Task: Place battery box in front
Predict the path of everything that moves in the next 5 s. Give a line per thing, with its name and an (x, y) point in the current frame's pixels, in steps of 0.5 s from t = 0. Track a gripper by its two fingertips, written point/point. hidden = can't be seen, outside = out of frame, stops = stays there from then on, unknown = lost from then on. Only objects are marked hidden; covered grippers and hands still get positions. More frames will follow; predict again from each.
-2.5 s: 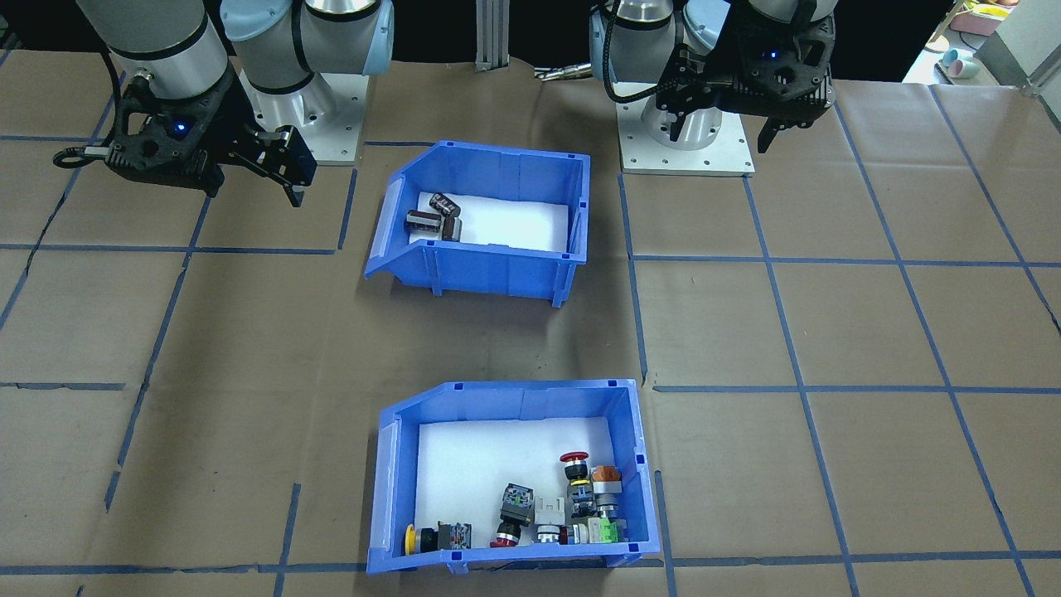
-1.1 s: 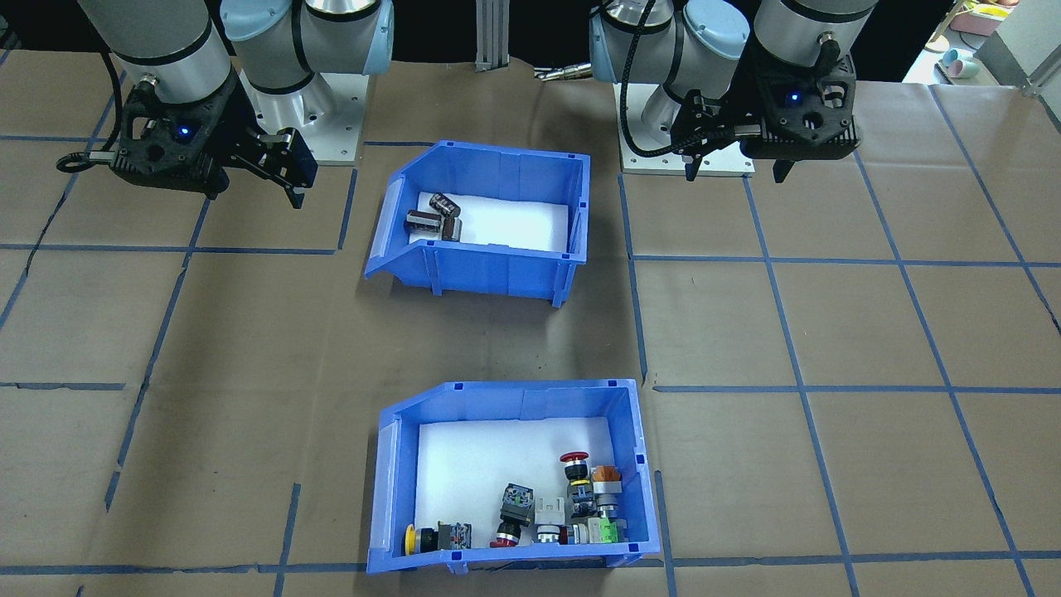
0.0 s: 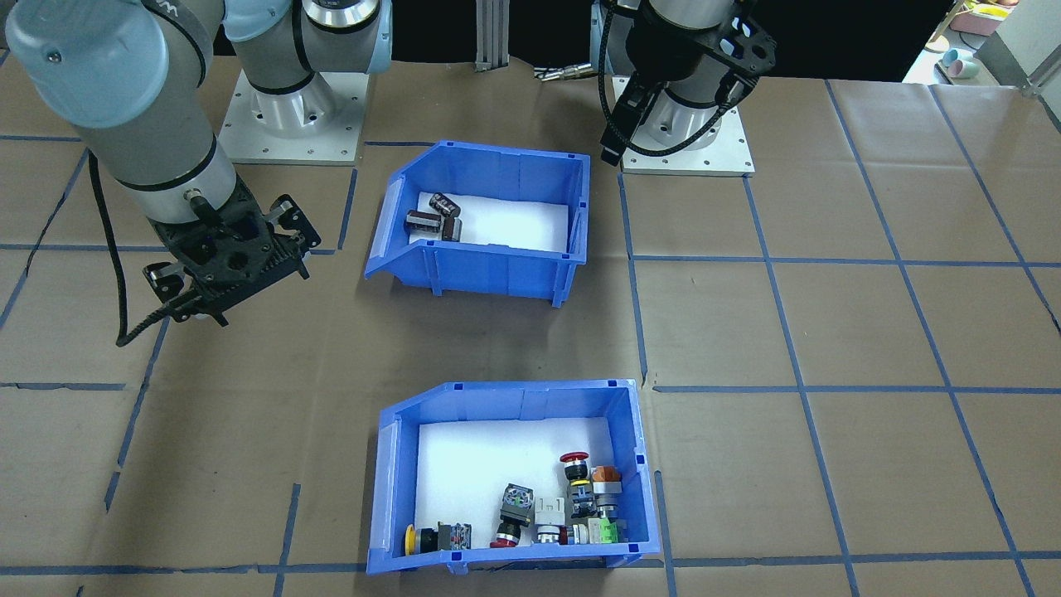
blue bin with dark batteries: (481, 222) (481, 222) (481, 222) (481, 222) (481, 222) (481, 221) (481, 221) (491, 221) (509, 223) (538, 236) (562, 278)
blue bin with colourful push buttons: (514, 476) (514, 476) (514, 476) (514, 476) (514, 475) (510, 468) (506, 461) (454, 469) (371, 487) (277, 489) (191, 459)
robot's left gripper: (639, 113)/(610, 160) (584, 85)/(582, 133) (566, 88)/(571, 132) (553, 111)/(558, 153) (525, 129)/(529, 171) (514, 139)/(516, 179) (513, 161)/(513, 184) (504, 179)/(504, 179) (506, 176)/(506, 176) (542, 177)/(542, 177) (584, 221)/(584, 221)
robot's right gripper: (301, 276)/(226, 319) (344, 314)/(298, 383) (455, 339)/(436, 413) (539, 324)/(539, 391) (553, 346)/(557, 409) (535, 376)/(535, 399) (539, 385)/(539, 390) (531, 399)/(531, 404) (454, 421)/(453, 427) (338, 413)/(336, 419) (231, 378)/(230, 383)

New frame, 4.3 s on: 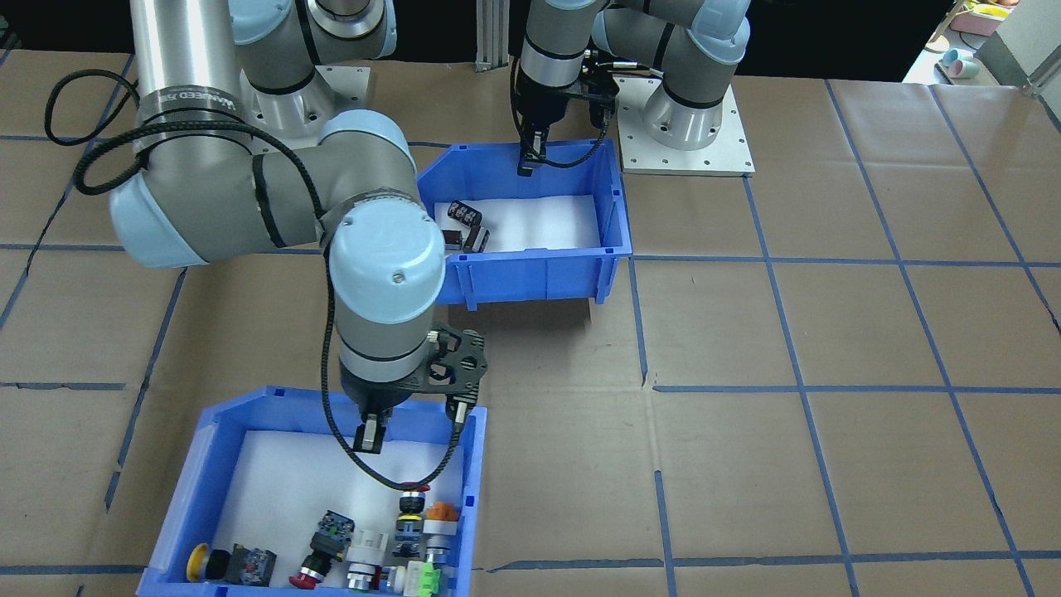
blue bin with dark batteries: (521, 224) (567, 257) (537, 320) (497, 388) (458, 456) (457, 477) (464, 486) stops
blue bin with colourful push buttons: (318, 499) (207, 472) (183, 433) (171, 392) (160, 350) (162, 324) (175, 300) (235, 281) (294, 261) (351, 244) (378, 246)
robot's left gripper: (525, 173)/(525, 173) (574, 200)/(574, 200) (583, 267)/(583, 267) (540, 336)/(540, 337) (487, 386)/(487, 387) (472, 403)/(472, 416) (473, 383)/(476, 437) (492, 358)/(495, 414) (605, 249)/(562, 302) (702, 140)/(626, 163) (710, 107)/(631, 97)
robot's right gripper: (378, 421)/(377, 427) (269, 392)/(268, 398) (186, 352)/(185, 357) (188, 309)/(187, 314) (199, 279)/(198, 284) (185, 261)/(183, 266) (206, 234)/(205, 238) (248, 210)/(247, 215) (332, 196)/(331, 200) (392, 190)/(391, 194) (441, 197)/(440, 201)

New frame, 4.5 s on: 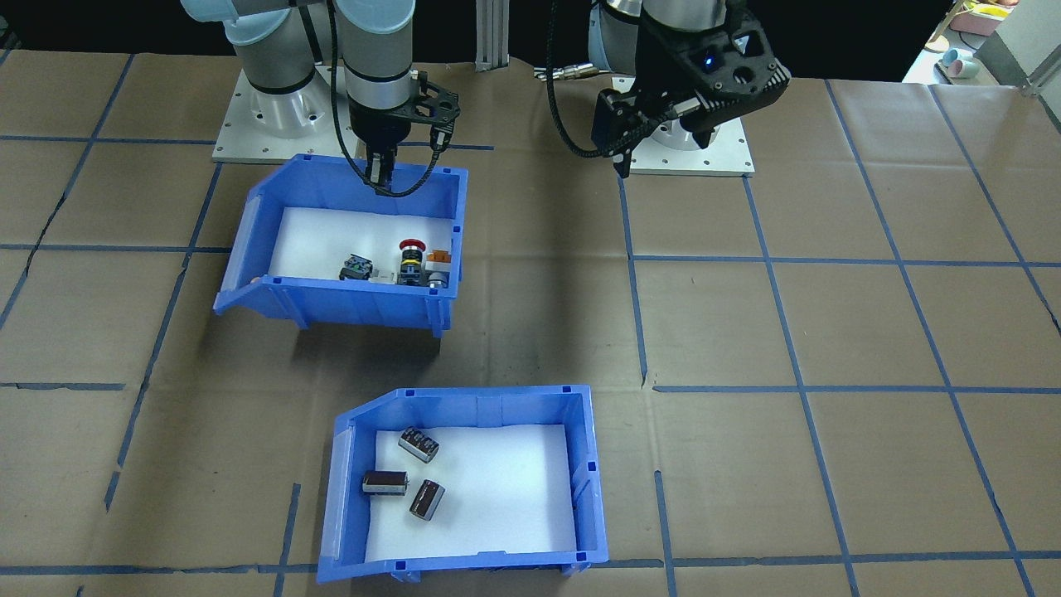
blue bin with colourful push buttons: (348, 244) (376, 246) (403, 248) (431, 250) stops
robot's left gripper: (696, 146)/(623, 172) (709, 109)/(629, 99) (725, 108)/(649, 97) (734, 109)/(658, 100) (744, 110)/(667, 103) stops
robot's right gripper: (386, 189)/(385, 194) (438, 197)/(438, 201) (456, 176)/(454, 211) (465, 168)/(462, 212) (458, 151)/(452, 198) (407, 161)/(383, 212) (330, 196)/(280, 243) (300, 212)/(222, 239) (287, 217)/(202, 222) (285, 212)/(202, 207) (291, 215)/(210, 210)

